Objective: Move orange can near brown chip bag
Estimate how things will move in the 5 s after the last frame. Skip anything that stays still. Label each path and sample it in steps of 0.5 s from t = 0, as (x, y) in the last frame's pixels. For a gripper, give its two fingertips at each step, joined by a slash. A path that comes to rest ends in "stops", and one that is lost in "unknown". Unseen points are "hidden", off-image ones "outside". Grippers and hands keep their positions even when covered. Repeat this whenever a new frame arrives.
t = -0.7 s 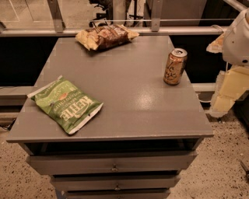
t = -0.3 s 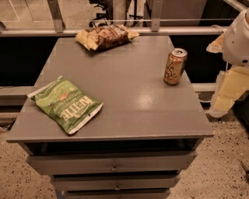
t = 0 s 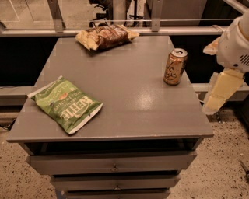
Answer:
orange can: (175, 67) (175, 67) (175, 67) (175, 67) (175, 67) (175, 67) (174, 64) (171, 58) (169, 54) (162, 52) (150, 44)
robot gripper: (207, 112)/(204, 51) (196, 106)/(199, 54) (186, 100)/(192, 55) (177, 94)/(184, 56) (168, 88)/(176, 56) (164, 79)/(171, 60) (161, 72)/(167, 60) (159, 64)/(164, 55) (158, 60)/(163, 51) (152, 58)/(156, 49) (140, 49)/(144, 41)

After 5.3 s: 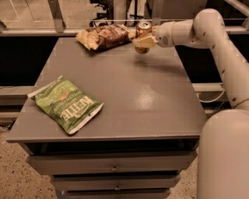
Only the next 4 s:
orange can: (143, 38) (137, 35) (131, 35) (126, 37) (123, 38) stops
robot gripper: (133, 42)/(137, 34) (127, 39)/(131, 31) (121, 39)/(125, 31) (117, 40)/(121, 33) (113, 41)/(118, 34) (113, 42)/(118, 34) (111, 44)/(119, 31) (112, 45)/(123, 29) (119, 44)/(130, 28)

